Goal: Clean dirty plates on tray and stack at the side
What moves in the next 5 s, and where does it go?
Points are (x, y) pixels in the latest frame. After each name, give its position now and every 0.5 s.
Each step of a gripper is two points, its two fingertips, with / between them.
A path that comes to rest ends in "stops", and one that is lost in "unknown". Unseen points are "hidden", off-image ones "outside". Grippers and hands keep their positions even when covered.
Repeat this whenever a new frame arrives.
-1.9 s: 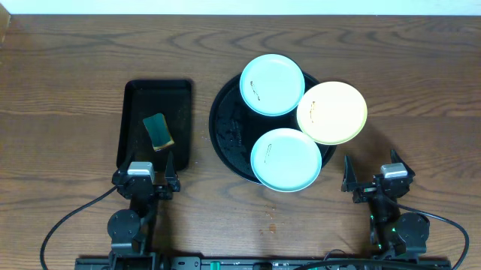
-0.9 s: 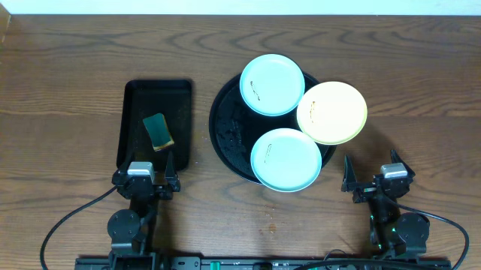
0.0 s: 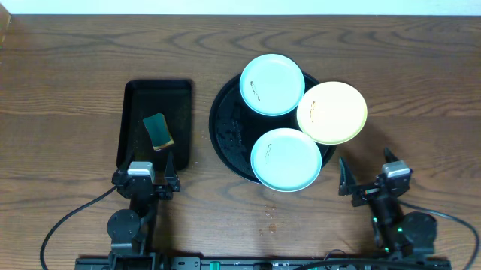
robot's left gripper: (136, 154)/(171, 154) (136, 153)/(171, 154) (137, 153)/(172, 154) (136, 155)/(175, 155) (138, 123)/(180, 126) (151, 133)/(188, 133) (151, 129)/(188, 128) (144, 124)/(181, 121) (147, 128)/(180, 122) (144, 138)/(171, 128) (150, 145)/(172, 136)
robot's right gripper: (342, 158)/(382, 149) (345, 135)/(386, 129) (325, 146)/(343, 149) (316, 162)/(337, 166) (319, 161)/(339, 167) (315, 162)/(327, 166) (312, 170)/(322, 174) (318, 171)/(318, 171) (318, 156)/(318, 156) stops

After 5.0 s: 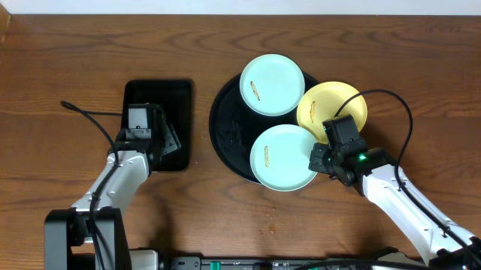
green and yellow sponge: hidden hidden hidden (159, 130) hidden hidden hidden hidden (144, 97) (147, 99) (149, 98)
robot's left gripper: (150, 145)/(172, 136) (162, 142)/(164, 141) (147, 131)/(171, 121) (152, 129)/(160, 125) (145, 141)/(165, 132) (145, 140)/(166, 131) (147, 139)/(168, 130) (157, 129)/(159, 128) (145, 101)/(147, 101) (147, 103)/(149, 103) (149, 105)/(151, 105)

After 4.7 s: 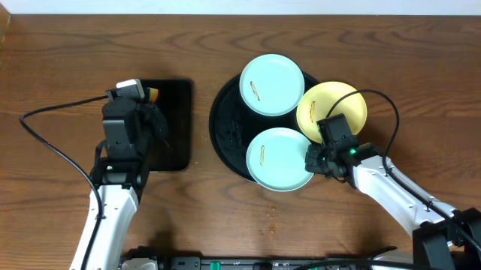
light green plate: (280, 159) (278, 157) (278, 153) (279, 149) (276, 150) (272, 154) (269, 152) (268, 146) stops
green and yellow sponge: (149, 100) (149, 97) (152, 95) (155, 92) (169, 96) (189, 106) (215, 120) (239, 134) (250, 136) (254, 136) (258, 141)
robot's left gripper: (148, 105)/(150, 104) (148, 101)/(149, 100) (147, 90)/(149, 90) (153, 90)/(155, 90) (152, 94)/(153, 94) (175, 100)/(177, 100) (225, 124)/(226, 124) (235, 131)/(237, 132) (247, 139)/(248, 140) (251, 135)/(253, 136) (255, 140)/(257, 140)
robot's right gripper: (309, 160)/(319, 161) (311, 157)/(311, 157) (311, 140)/(311, 140) (312, 140)/(312, 140) (312, 141)/(312, 141) (303, 147)/(303, 147) (302, 149)/(302, 149) (301, 140)/(301, 140) stops

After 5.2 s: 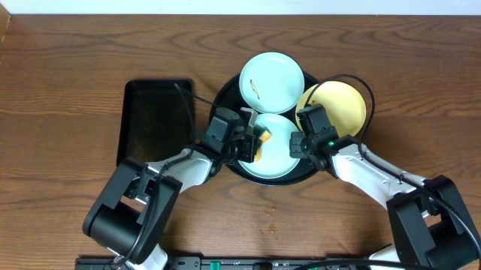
green and yellow sponge: (260, 143) (268, 121) (262, 129) (257, 135) (255, 119) (253, 109) (250, 130) (250, 147) (253, 153) (249, 150) (250, 142)
robot's left gripper: (261, 142)/(262, 142) (271, 118)/(272, 119) (258, 133)/(259, 134) (254, 136)/(255, 136) (270, 149)/(271, 149) (248, 103)/(250, 103) (253, 142)/(254, 142) (253, 139)/(255, 139) (254, 156)/(255, 156) (250, 152)/(252, 152) (250, 141)/(252, 141)

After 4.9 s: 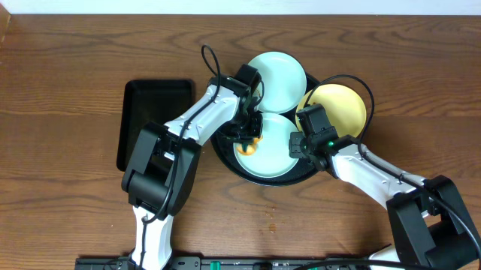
light green plate: (267, 146) (267, 146) (268, 146) (277, 135) (283, 115) (272, 107) (275, 105) (276, 121) (267, 113) (270, 103) (271, 100)
green and yellow sponge: (249, 143) (256, 133) (230, 118) (176, 115) (166, 123) (169, 125) (191, 116) (197, 108) (233, 113) (251, 116) (254, 121)
robot's left gripper: (250, 142)/(251, 142) (259, 131)/(260, 131) (240, 100)/(242, 100) (164, 112)/(166, 111) (167, 122)/(169, 122) (169, 123)/(170, 123) (195, 114)/(196, 113) (200, 108)/(201, 107) (246, 114)/(248, 115) (250, 113)/(252, 113) (259, 119)/(260, 120)
robot's right gripper: (300, 141)/(300, 141) (300, 142)/(300, 142) (300, 142)/(300, 142) (314, 123)/(314, 123) (304, 99)/(304, 99) (282, 98)/(282, 98) (290, 98)/(290, 98) (294, 104)/(294, 104) (297, 97)/(297, 97) (303, 89)/(303, 89) (304, 87)/(304, 87)

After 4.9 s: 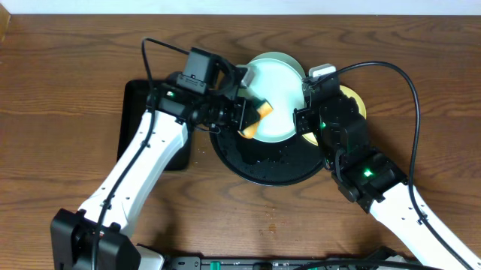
light green plate: (271, 100) (271, 99) (271, 98) (276, 94) (290, 84) (292, 86) (316, 88) (374, 93) (409, 100) stops
green and yellow sponge: (255, 119) (250, 127) (243, 120) (241, 109) (230, 110) (206, 118) (192, 122) stops
robot's left gripper: (257, 117)/(258, 118) (251, 125)/(253, 125) (241, 116)/(243, 116) (241, 104)/(243, 105) (215, 107)/(217, 107) (191, 120)/(192, 119) stops
robot's right gripper: (304, 87)/(304, 87) (304, 86)/(304, 86) (304, 86)/(304, 86) (308, 85)/(308, 85) (337, 70)/(337, 70) (306, 82)/(306, 82) (340, 79)/(340, 79) (449, 78)/(449, 78) (450, 99)/(455, 103) (408, 87)/(439, 99) (360, 86)/(385, 87)

